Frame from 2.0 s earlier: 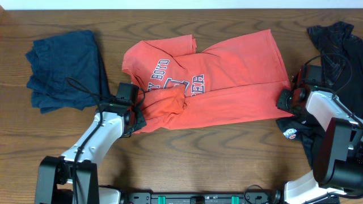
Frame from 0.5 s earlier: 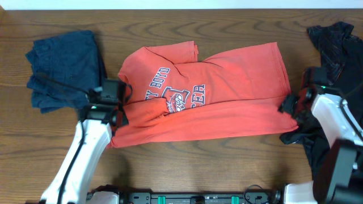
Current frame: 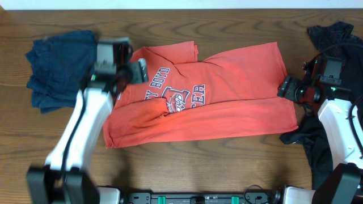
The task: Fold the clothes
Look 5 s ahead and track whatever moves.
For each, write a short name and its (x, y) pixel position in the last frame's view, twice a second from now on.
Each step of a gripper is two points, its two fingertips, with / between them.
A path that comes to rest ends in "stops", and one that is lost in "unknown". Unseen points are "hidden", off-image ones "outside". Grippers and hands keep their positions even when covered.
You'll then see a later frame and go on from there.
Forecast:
red t-shirt: (202, 95) (202, 95) (202, 95) (202, 95) (202, 95) (203, 97) (204, 98) (204, 103) (203, 110) (202, 114) (201, 115)
robot's left gripper: (126, 67)/(147, 65) (163, 38)/(185, 47) (177, 42)/(195, 53) (184, 46)/(186, 47) (160, 26)/(163, 26) (160, 45)/(162, 45) (160, 46)/(162, 47) (152, 62)/(153, 62) (142, 90)/(143, 90) (139, 102)/(140, 102) (137, 112)/(138, 112)
robot's right gripper: (279, 87)/(300, 95) (279, 87)/(299, 96) (279, 88)/(299, 96) (281, 83)/(299, 90) (274, 55)/(294, 58) (265, 42)/(283, 44) (271, 44)/(271, 44) (282, 53)/(282, 53) (291, 76)/(291, 76) (295, 96)/(296, 96) (294, 104)/(298, 105)

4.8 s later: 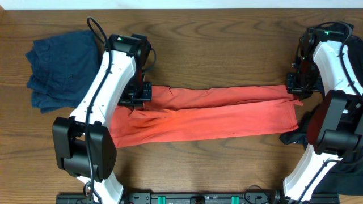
robot's left gripper: (138, 110)/(139, 110) (136, 115)/(137, 115) (136, 118)/(139, 118) (142, 118)/(143, 118) (144, 126)/(145, 126) (158, 123)/(161, 123) (165, 103)/(173, 103) (165, 110)/(181, 110) (176, 105)/(176, 105) (184, 103)/(193, 104) (136, 86)/(151, 83)
robot's right gripper: (296, 100)/(297, 100) (294, 105)/(298, 106) (293, 108)/(298, 108) (273, 104)/(277, 105) (267, 108)/(271, 108) stops

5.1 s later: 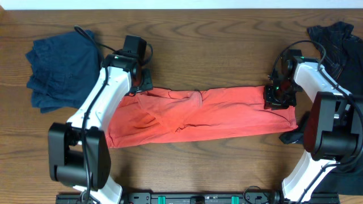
robot's left gripper: (133, 87)/(148, 84) (141, 94)/(141, 93) (123, 113)/(124, 113) (119, 114)/(127, 110) (125, 96)/(135, 92) (123, 95)/(132, 92) (124, 95)/(135, 93) (127, 98)/(128, 98) (107, 111)/(109, 110) (99, 113)/(111, 106) (134, 95)/(147, 90)
robot's right gripper: (266, 108)/(271, 109) (266, 108)/(272, 109) (266, 108)/(272, 109) (265, 108)/(272, 109) (265, 108)/(272, 109) (265, 108)/(272, 109) (265, 108)/(272, 109) (265, 108)/(272, 109) (265, 108)/(272, 109) (270, 109)/(276, 110) (291, 98)/(308, 104)

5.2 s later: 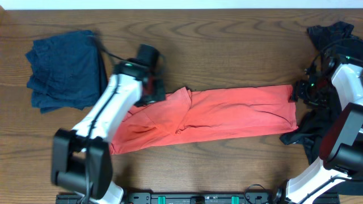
robot's left gripper: (152, 100)/(166, 98) (172, 114)/(185, 114) (173, 123)/(186, 123) (186, 105)/(199, 106) (187, 105)/(192, 105) (191, 104)/(191, 104) (198, 111)/(203, 113) (183, 98)/(185, 98) (196, 118)/(198, 119) (152, 104)/(157, 104) (109, 101)/(115, 99)
robot's right gripper: (289, 101)/(306, 106) (282, 109)/(296, 114) (280, 108)/(292, 113) (280, 108)/(291, 113) (280, 108)/(291, 113) (280, 108)/(292, 113) (280, 108)/(291, 113) (280, 108)/(291, 113) (280, 108)/(291, 113) (279, 108)/(284, 110) (276, 107)/(276, 107)

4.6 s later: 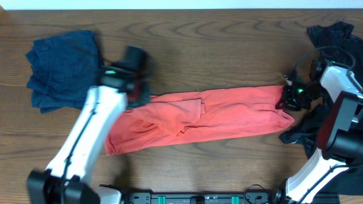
red t-shirt: (194, 118) (201, 113) (199, 113) (189, 115) (185, 116) stops
robot's left gripper: (135, 100)/(141, 99) (109, 102)/(115, 99) (109, 102)/(115, 100) (109, 103)/(116, 101) (109, 102)/(116, 99) (109, 102)/(116, 99) (109, 102)/(116, 99) (110, 102)/(116, 99) (108, 103)/(118, 99) (110, 114)/(126, 108) (121, 131)/(140, 124)
robot's right gripper: (277, 108)/(278, 108) (282, 101)/(282, 101) (288, 90)/(288, 90) (236, 95)/(236, 95) (213, 108)/(217, 105) (206, 103)/(211, 100) (239, 93)/(245, 92) (210, 123)/(213, 122) (223, 82)/(231, 80) (210, 102)/(217, 99) (208, 104)/(215, 101)

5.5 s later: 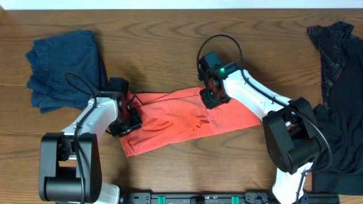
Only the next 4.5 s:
red t-shirt: (185, 116) (187, 115) (188, 114) (187, 114) (180, 112) (173, 110) (175, 112) (182, 113) stops
robot's left gripper: (133, 129)/(139, 126) (138, 115)/(143, 112) (136, 115)/(148, 107) (143, 110)/(144, 110) (125, 103)/(125, 102) (123, 91)/(124, 91) (159, 91)/(160, 91) (185, 89)/(186, 89) (205, 97)/(212, 97) (147, 87)/(156, 84)
robot's right gripper: (208, 104)/(215, 101) (209, 105)/(217, 102) (210, 105)/(217, 102) (211, 106)/(217, 103) (227, 89)/(235, 87) (226, 107)/(233, 105) (214, 110)/(220, 108) (213, 111)/(220, 108) (212, 112)/(219, 110) (230, 88)/(239, 87)

